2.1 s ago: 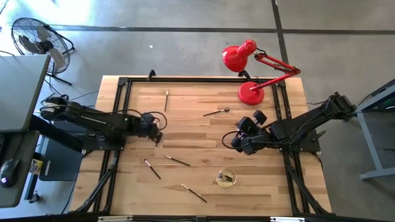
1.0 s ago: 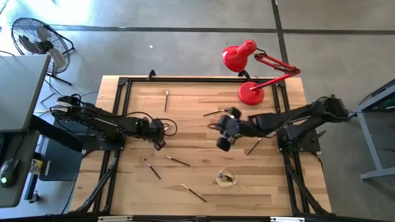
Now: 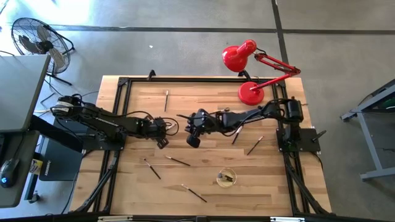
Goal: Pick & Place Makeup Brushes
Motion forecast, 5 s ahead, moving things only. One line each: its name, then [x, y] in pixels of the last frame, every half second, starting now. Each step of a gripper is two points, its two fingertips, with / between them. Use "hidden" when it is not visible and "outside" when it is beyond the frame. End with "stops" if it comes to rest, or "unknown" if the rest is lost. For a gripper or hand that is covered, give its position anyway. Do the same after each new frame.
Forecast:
robot's left gripper: [163, 131]/[163, 131] [164, 132]/[164, 132] [166, 137]/[166, 137] [166, 132]/[166, 132] [162, 132]/[163, 133] [160, 132]/[163, 135] [164, 137]/[164, 137] [169, 138]/[169, 138] [169, 139]/[169, 139] [170, 141]/[170, 141] [170, 136]/[170, 138]

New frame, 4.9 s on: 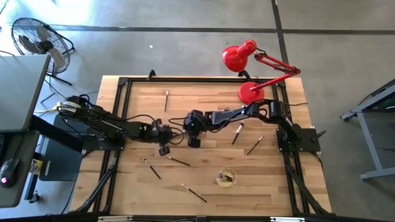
thin makeup brush: [169, 139] [170, 138] [170, 137] [170, 137] [170, 137] [170, 136] [170, 131] [170, 126] [173, 125] [175, 129] [177, 131]
robot's left gripper: [170, 137]/[170, 138] [169, 134]/[171, 138] [173, 134]/[174, 138] [170, 134]/[171, 139] [171, 137]/[171, 137] [169, 138]/[169, 138] [169, 133]/[169, 133] [173, 129]/[173, 129] [179, 127]/[179, 127] [183, 130]/[183, 130] [183, 133]/[183, 133]
robot's right gripper: [189, 132]/[189, 132] [187, 133]/[187, 133] [185, 132]/[185, 132] [183, 133]/[183, 133] [184, 133]/[184, 133] [183, 134]/[183, 131] [190, 129]/[192, 122] [181, 130]/[183, 125] [180, 122]/[182, 117] [179, 121]/[180, 118] [180, 124]/[180, 124]

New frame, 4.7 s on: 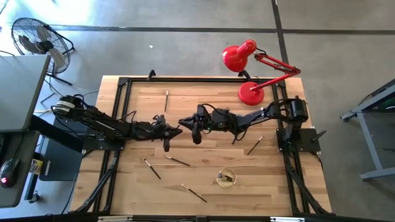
thin makeup brush: [176, 130] [178, 132] [180, 133] [181, 134] [181, 135] [181, 135] [188, 140] [204, 150] [221, 160] [231, 170] [231, 177]
robot's left gripper: [183, 131]/[183, 131] [183, 135]/[184, 136] [185, 135]/[186, 138] [185, 132]/[186, 135] [186, 132]/[186, 133] [184, 135]/[184, 135] [191, 134]/[191, 134] [220, 147]/[220, 147] [238, 164]/[238, 164] [238, 169]/[238, 170] [237, 175]/[237, 177]
robot's right gripper: [180, 121]/[180, 121] [180, 126]/[180, 126] [179, 128]/[179, 128] [179, 129]/[179, 128] [179, 129]/[179, 128] [191, 130]/[193, 123] [223, 132]/[223, 131] [229, 133]/[230, 133] stops

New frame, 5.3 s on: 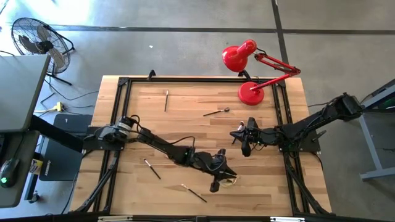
thin makeup brush: [178, 161] [178, 161] [178, 161] [178, 161] [178, 161] [178, 161] [178, 161] [178, 161] [178, 161] [178, 161] [185, 150]
robot's left gripper: [237, 175]/[236, 177] [235, 159]/[235, 162] [212, 136]/[212, 136] [185, 127]/[185, 127] [186, 132]/[186, 132] [185, 134]/[185, 134] [179, 146]/[179, 146] [165, 158]/[165, 158] [165, 156]/[165, 159] [165, 153]/[165, 157] [168, 152]/[168, 152]

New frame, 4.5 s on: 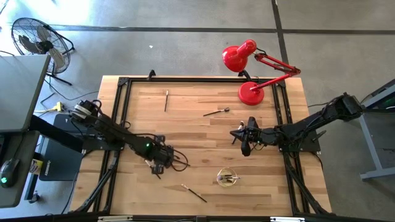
thin makeup brush: [178, 161] [185, 150] [193, 139] [194, 139] [195, 140] [198, 142] [199, 142] [200, 142] [201, 142] [211, 138] [232, 136]
robot's left gripper: [165, 153]/[165, 157] [168, 152]/[168, 152] [181, 143]/[181, 143] [181, 145]/[181, 145] [182, 146]/[182, 146] [184, 147]/[184, 147] [186, 149]/[186, 149] [186, 148]/[186, 148] [188, 146]/[188, 147] [186, 136]/[188, 139] [180, 136]/[182, 139]
robot's right gripper: [230, 133]/[230, 133] [229, 130]/[229, 130] [216, 129]/[216, 129] [200, 138]/[200, 134] [201, 142]/[199, 138] [201, 144]/[199, 139] [204, 141]/[203, 138] [203, 141]/[203, 140] [205, 141]/[205, 140] [216, 133]/[216, 133] [235, 125]/[236, 124]

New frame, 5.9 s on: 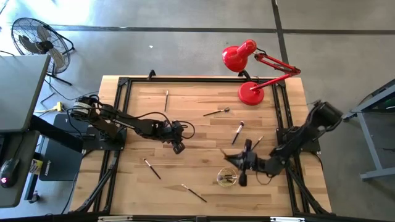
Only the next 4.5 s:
thin makeup brush: [226, 157] [226, 175] stops
robot's left gripper: [181, 136]/[183, 139] [182, 139]/[184, 142] [183, 140]/[185, 143] [183, 140]/[185, 143] [183, 140]/[185, 143] [183, 140]/[185, 143] [184, 133]/[185, 136] [183, 132]/[183, 133] [173, 130]/[173, 130] [171, 136]/[171, 136]
robot's right gripper: [225, 158]/[225, 158] [225, 176]/[225, 175] [223, 175]/[223, 173] [223, 175]/[223, 174] [221, 165]/[221, 165] [225, 143]/[225, 143] [234, 134]/[234, 134] [238, 136]/[238, 136] [236, 137]/[236, 137] [236, 132]/[236, 132]

